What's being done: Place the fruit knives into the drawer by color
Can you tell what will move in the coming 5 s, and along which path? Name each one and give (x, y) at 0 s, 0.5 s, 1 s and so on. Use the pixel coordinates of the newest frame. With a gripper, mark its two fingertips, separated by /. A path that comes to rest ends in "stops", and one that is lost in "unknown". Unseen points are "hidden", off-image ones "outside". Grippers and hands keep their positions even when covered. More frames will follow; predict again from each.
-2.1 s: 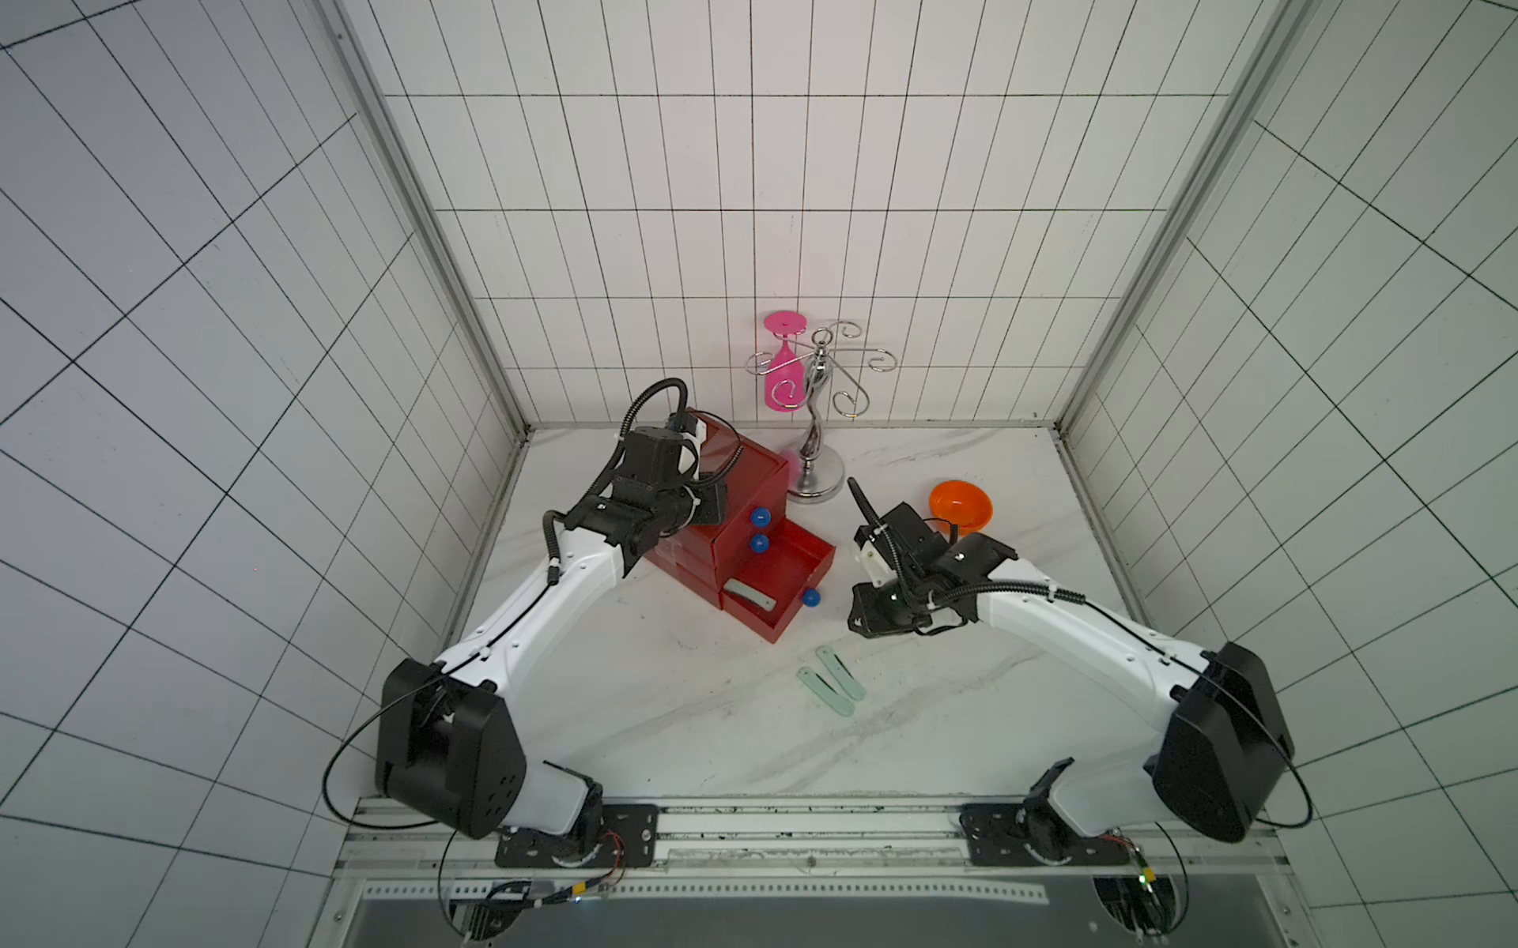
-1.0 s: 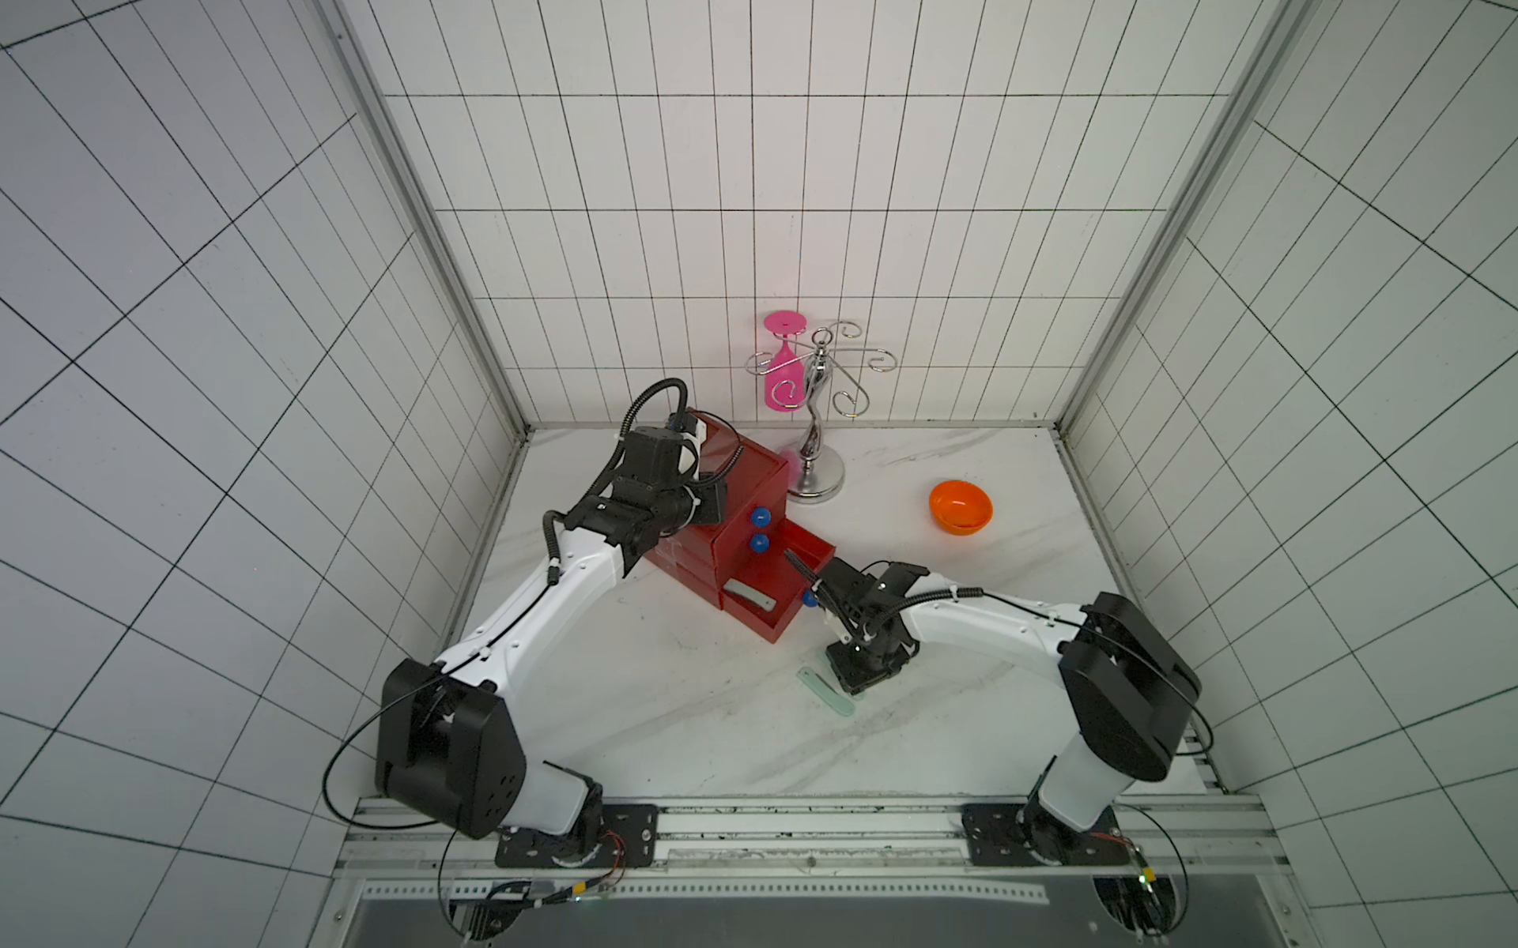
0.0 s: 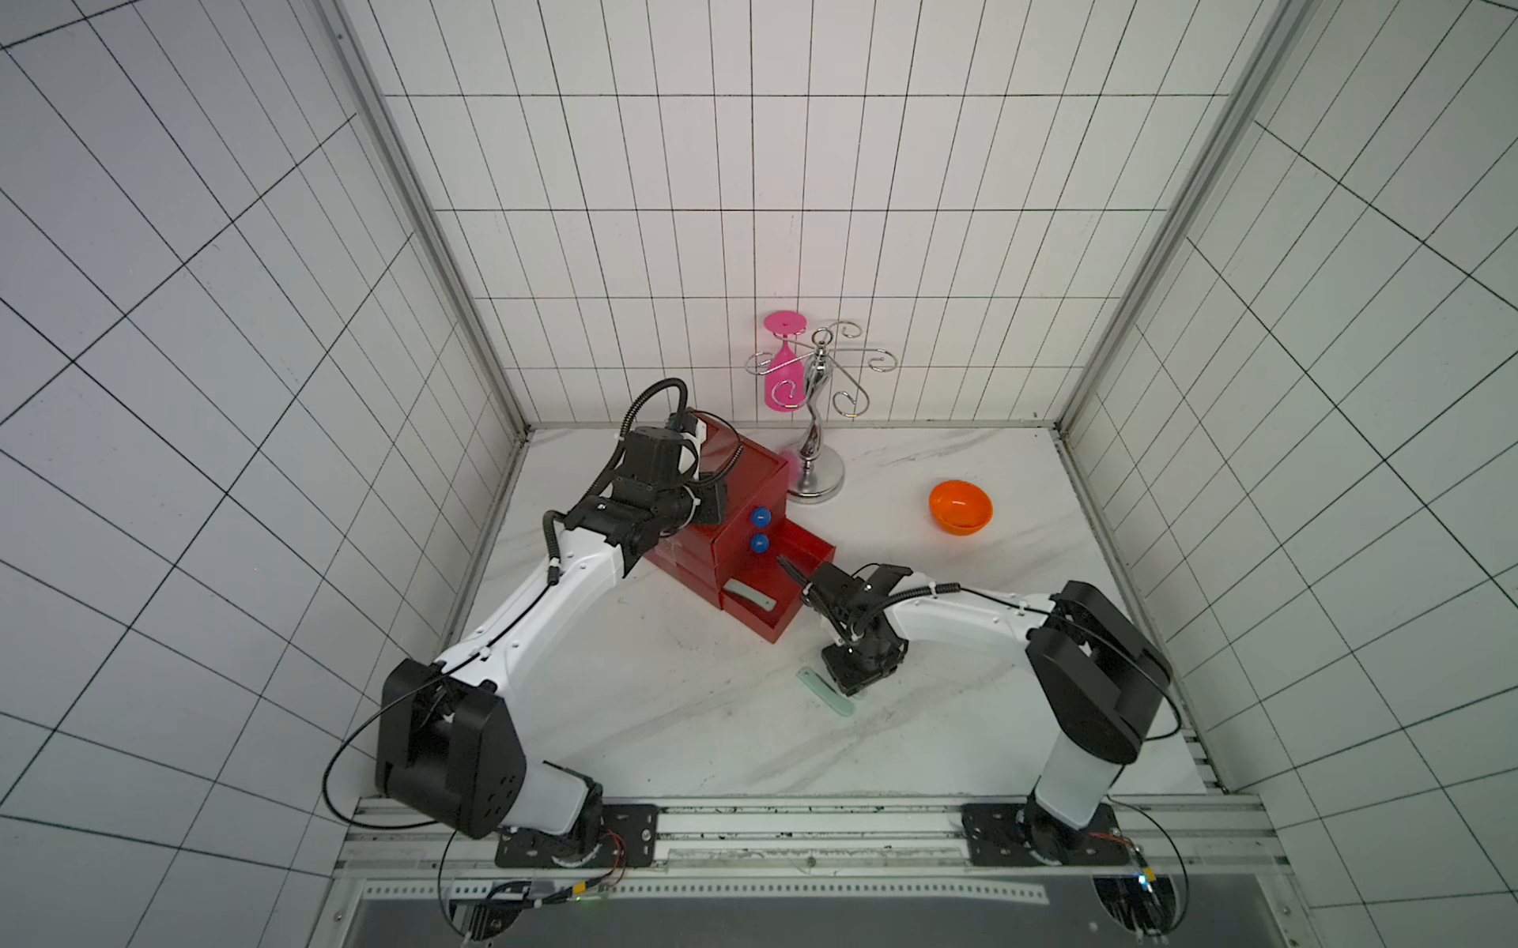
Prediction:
mint green fruit knife: (840, 671) (840, 671) (840, 671) hidden hidden hidden hidden hidden (792, 566) (788, 566) (778, 569)
right gripper: (830, 675)/(847, 666) (832, 674)/(846, 667) (835, 673)/(844, 668) (836, 670)/(845, 665) (837, 666)/(846, 662) (833, 656)/(842, 651) (809, 616)/(818, 611) (804, 581)/(811, 574) (794, 576)/(801, 568) (785, 574)/(795, 566) (777, 574)/(787, 569)

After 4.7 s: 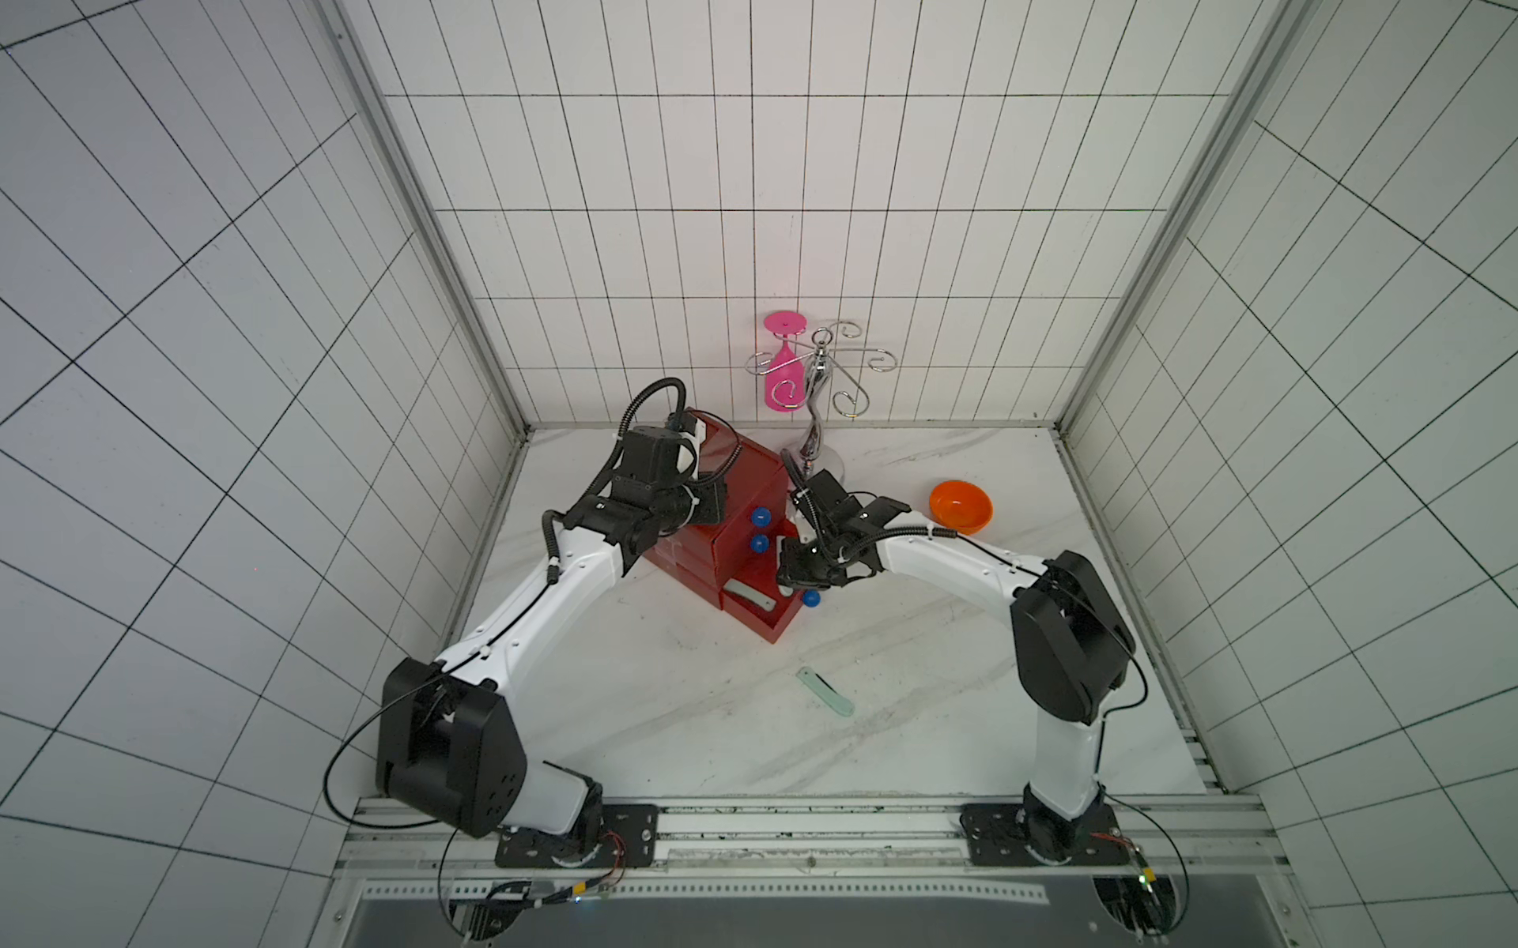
right gripper: (780, 571)/(790, 566) (776, 576)/(785, 571) (774, 582)/(787, 569) (796, 611)/(810, 597) (825, 645)/(839, 633) (822, 670)/(838, 658) (813, 689)/(832, 677) (814, 697)/(832, 685) stops

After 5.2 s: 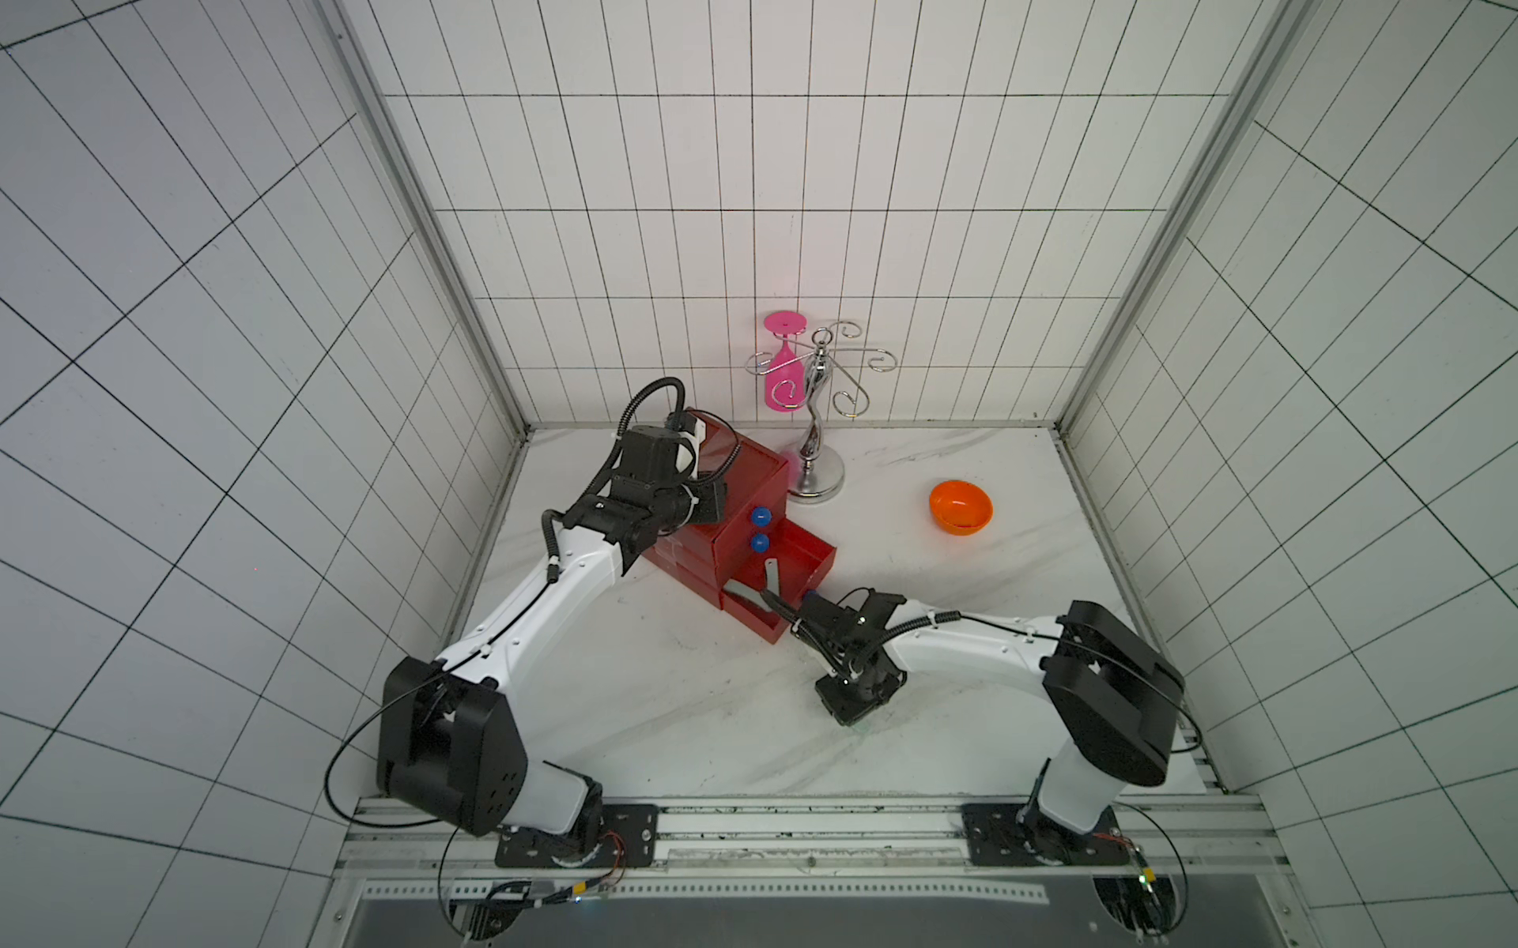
mint green fruit knife: (842, 704) (844, 706) (844, 706) (844, 706) hidden hidden hidden hidden hidden hidden (790, 559)
right gripper: (830, 704)/(842, 697) (837, 694)/(856, 685) (832, 706)/(851, 697) (832, 709)/(849, 699) (835, 706)/(845, 701) (834, 697)/(843, 692) (836, 676)/(845, 672) (817, 624)/(827, 619) (803, 586)/(812, 579) (795, 570)/(803, 563) (788, 564)/(797, 559)

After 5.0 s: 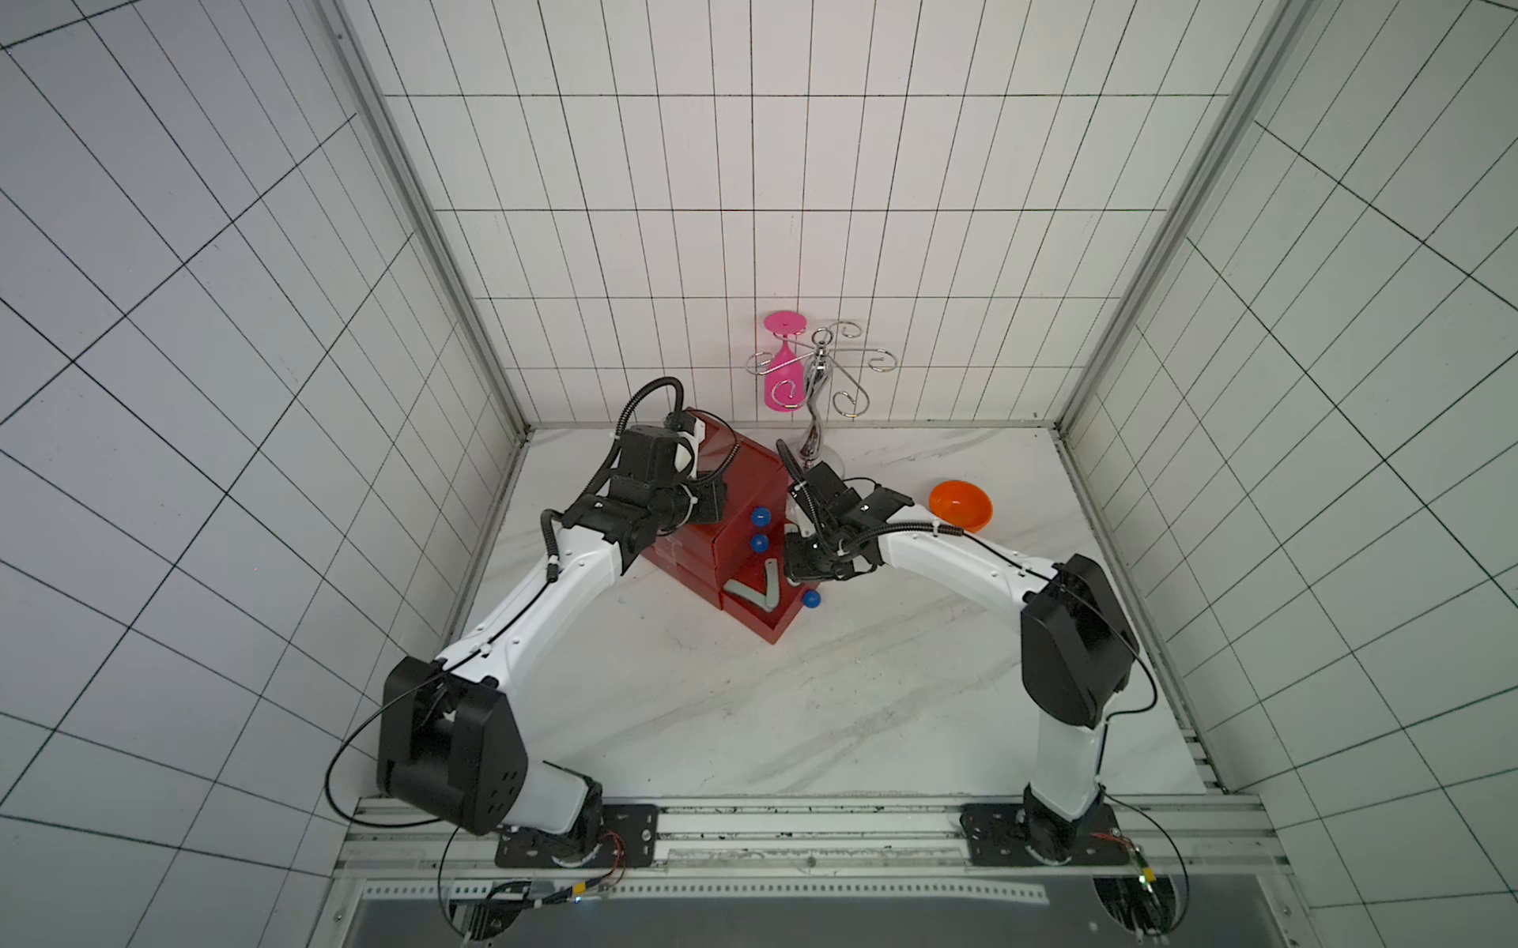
mint green fruit knife: (771, 583) (771, 583) (771, 583) (771, 583) (771, 583) (771, 583) (759, 574) (740, 568) (733, 566) hidden hidden
mint green fruit knife: (790, 559) (786, 564) (783, 569) (781, 575) (780, 581) (780, 581) (780, 569) (758, 559) (750, 555) hidden hidden
mint green fruit knife: (750, 595) (750, 595) (750, 595) (750, 595) (750, 595) (750, 595) (736, 588) (723, 581) (719, 578) hidden hidden
red drawer with blue knob: (778, 578) (778, 578) (778, 578) (778, 578) (778, 578) (778, 578) (762, 568) (739, 556) (728, 548) stops
left gripper: (709, 491)/(719, 510) (709, 491)/(719, 510) (709, 491)/(719, 510) (709, 491)/(719, 510) (709, 491)/(719, 510) (709, 491)/(719, 510) (701, 485)/(711, 504) (700, 483)/(709, 502) (700, 483)/(709, 502) (700, 483)/(709, 502) (675, 483)/(692, 501)
right gripper: (788, 564)/(797, 559) (785, 568)/(795, 563) (783, 571)/(792, 566) (806, 563)/(812, 549) (823, 561)/(826, 541) (814, 582)/(819, 567) (799, 574)/(804, 563) (779, 567)/(784, 558) (768, 563)/(773, 556) (762, 560)/(766, 553) (780, 559)/(785, 551)

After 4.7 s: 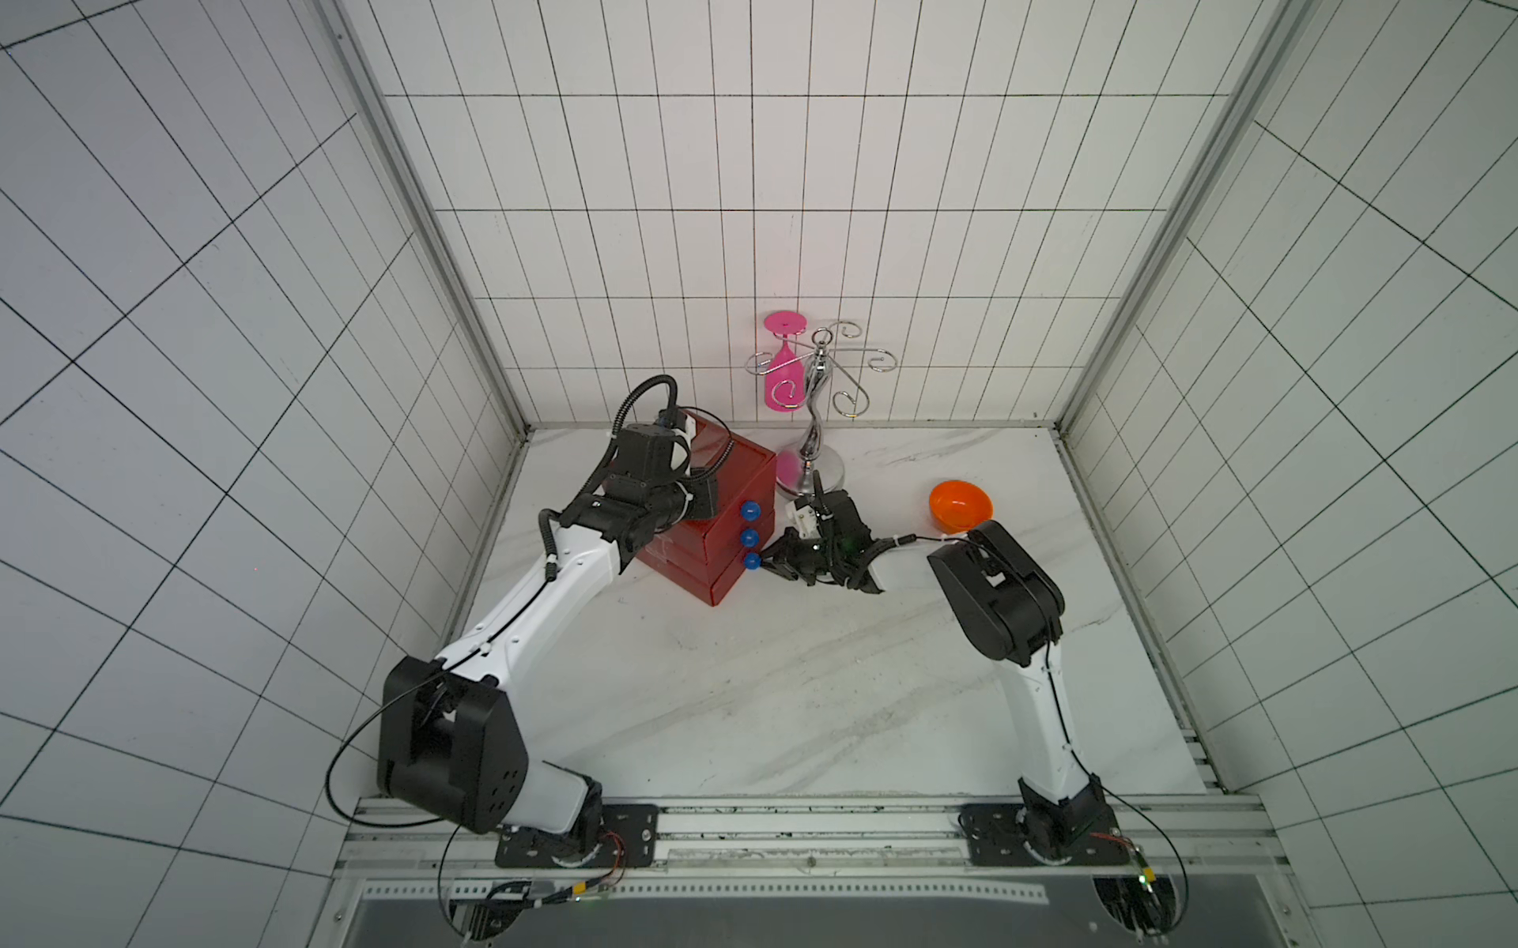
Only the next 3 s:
left gripper: (700, 483)/(709, 502) (658, 482)/(681, 500) (603, 494)/(646, 505) (543, 537)/(610, 528) (539, 564)/(607, 539) (554, 556)/(619, 536) (562, 555)/(626, 540)
right gripper: (759, 559)/(764, 552) (793, 559)/(799, 549) (846, 575)/(848, 551) (928, 617)/(926, 567) (973, 629)/(989, 577) (980, 618)/(999, 572) (977, 614)/(994, 574)

